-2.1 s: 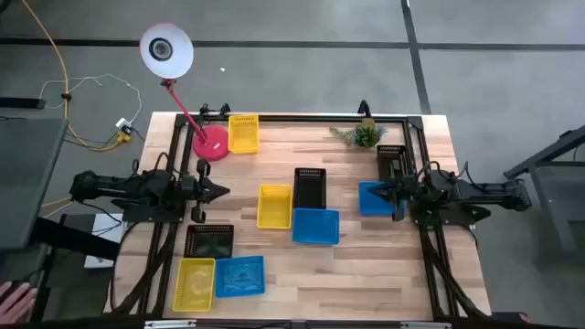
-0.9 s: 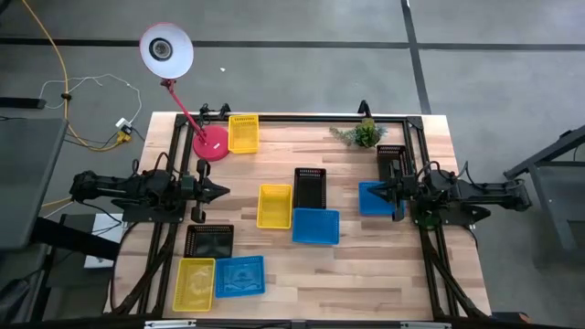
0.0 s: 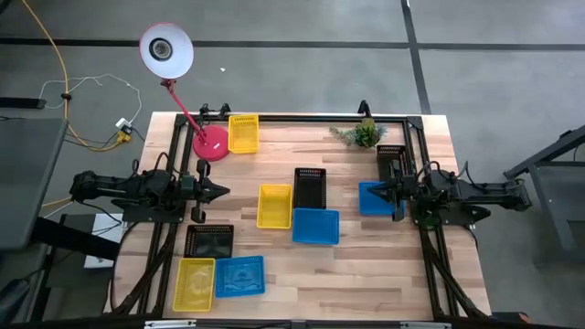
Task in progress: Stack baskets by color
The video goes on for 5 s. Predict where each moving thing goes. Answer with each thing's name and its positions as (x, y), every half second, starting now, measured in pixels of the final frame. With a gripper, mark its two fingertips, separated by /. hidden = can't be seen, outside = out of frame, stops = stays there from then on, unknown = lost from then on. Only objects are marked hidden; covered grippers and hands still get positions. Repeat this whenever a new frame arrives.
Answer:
blue plastic basket: (381, 198) (381, 198) (381, 198) (381, 198) (381, 198) (381, 198) (381, 199) (377, 206) (355, 220) (318, 222) (333, 225)
blue plastic basket: (315, 226) (315, 226) (315, 226) (315, 226) (315, 226) (315, 226) (315, 226) (315, 226) (315, 226) (315, 226) (331, 228)
robot's right gripper: (367, 190)/(367, 190) (367, 190)/(367, 190) (379, 182)/(379, 182) (392, 153)/(391, 152) (362, 187)/(367, 178) (366, 188)/(367, 176) (365, 192)/(364, 181) (362, 190)/(362, 189) (337, 198)/(337, 198) (303, 209)/(303, 209) (319, 211)/(319, 211)

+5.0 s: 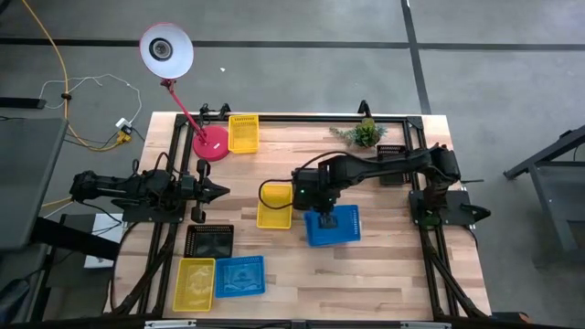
blue plastic basket: (333, 225) (332, 226) (331, 227) (330, 227) (330, 227) (330, 227) (330, 227) (330, 227) (330, 227) (350, 224) (361, 224)
blue plastic basket: (331, 228) (331, 228) (331, 228) (330, 228) (330, 228) (330, 228) (330, 228) (330, 228) (330, 228) (350, 225) (361, 225)
robot's right gripper: (319, 211)/(319, 211) (318, 215)/(318, 215) (317, 217)/(316, 215) (327, 220)/(323, 211) (349, 220)/(350, 211) (340, 216)/(343, 209) (331, 219)/(334, 212) (326, 238)/(326, 233) (346, 229)/(346, 229) (363, 233)/(363, 233) (377, 228)/(377, 228)

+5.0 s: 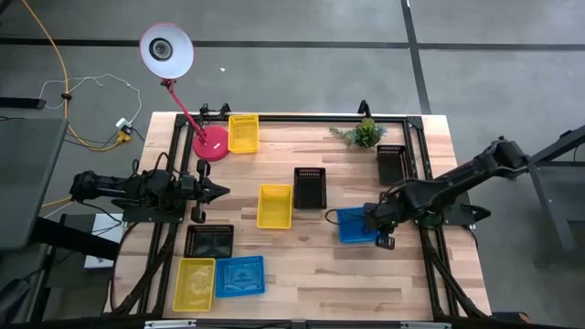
blue plastic basket: (240, 276) (240, 276) (240, 276) (240, 276) (240, 276) (240, 276) (240, 276) (240, 276) (240, 276) (252, 269) (326, 229)
robot's left gripper: (229, 191)/(229, 191) (229, 191)/(229, 191) (229, 187)/(229, 187) (222, 179)/(222, 179) (213, 161)/(213, 161) (246, 196)/(242, 203) (240, 244)/(238, 260) (248, 251)/(248, 266) (247, 254)/(246, 265) (262, 248)/(262, 248) (330, 204)/(330, 204)
robot's right gripper: (377, 228)/(377, 228) (346, 223)/(346, 223) (321, 199)/(321, 194) (318, 172)/(320, 161) (319, 171)/(321, 159) (337, 163)/(337, 150) (342, 170)/(340, 156) (341, 169)/(340, 156) (341, 167)/(341, 153) (345, 159)/(344, 146) (369, 138)/(365, 124)

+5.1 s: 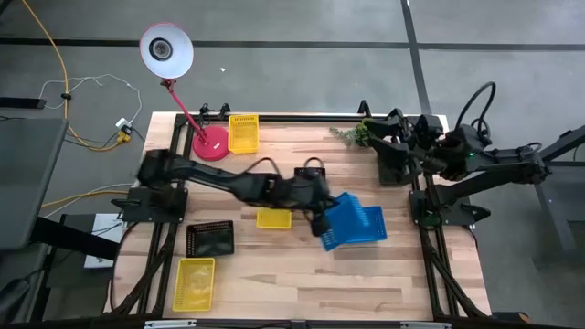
blue plastic basket: (361, 224) (361, 224) (354, 224) (348, 224) stops
blue plastic basket: (361, 225) (361, 225) (354, 225) (348, 225) stops
blue plastic basket: (341, 221) (356, 223) (348, 221) stops
robot's left gripper: (341, 202)/(341, 202) (358, 204)/(358, 204) (347, 204)/(347, 204) (348, 204)/(348, 205) (344, 200)/(346, 211) (309, 178)/(311, 187) (273, 192)/(273, 201) (252, 187)/(251, 195) (250, 179)/(251, 186) stops
robot's right gripper: (369, 138)/(365, 124) (363, 139)/(360, 125) (360, 141)/(358, 128) (360, 141)/(358, 128) (359, 142)/(357, 129) (354, 149)/(353, 136) (348, 157)/(348, 144) (333, 180)/(336, 168) (349, 173)/(358, 167) (373, 161)/(385, 159) (372, 161)/(384, 159)

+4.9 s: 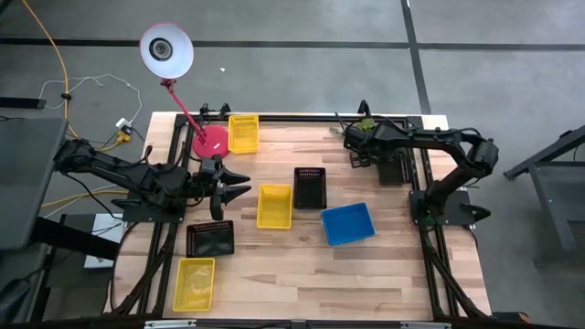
black plastic basket: (394, 164) (394, 164) (394, 164) (380, 169) (366, 174) (338, 181) (313, 188) (318, 190) stops
black plastic basket: (310, 188) (310, 188) (310, 188) (310, 188) (310, 188) (310, 188) (313, 189) (318, 191) stops
robot's right gripper: (371, 162)/(383, 160) (375, 176)/(384, 175) (375, 169)/(383, 169) (379, 171)/(379, 171) (375, 161)/(375, 161) (322, 186)/(322, 186) (305, 189)/(305, 189) (310, 189)/(310, 189) (310, 188)/(320, 184) (318, 192)/(322, 187) (313, 184)/(313, 184)

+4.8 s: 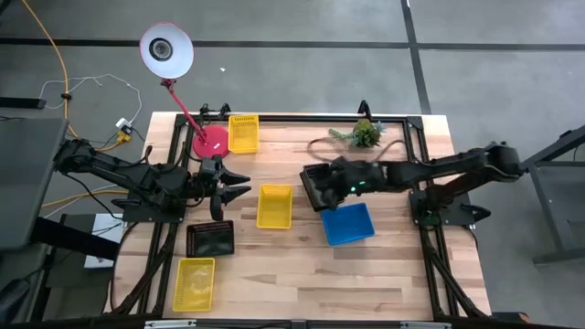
robot's left gripper: (250, 179)/(251, 187) (250, 179)/(251, 187) (250, 179)/(251, 186) (250, 178)/(251, 185) (250, 177)/(251, 185) (250, 178)/(251, 185) (250, 180)/(251, 187) (236, 199)/(237, 208) (217, 212)/(219, 227) (219, 218)/(220, 232) (220, 227)/(220, 227)
robot's right gripper: (315, 187)/(316, 186) (309, 184)/(309, 184) (311, 184)/(311, 184) (325, 175)/(325, 175) (344, 191)/(344, 191) (337, 197)/(337, 197) (339, 176)/(339, 176) (339, 176)/(339, 176) stops

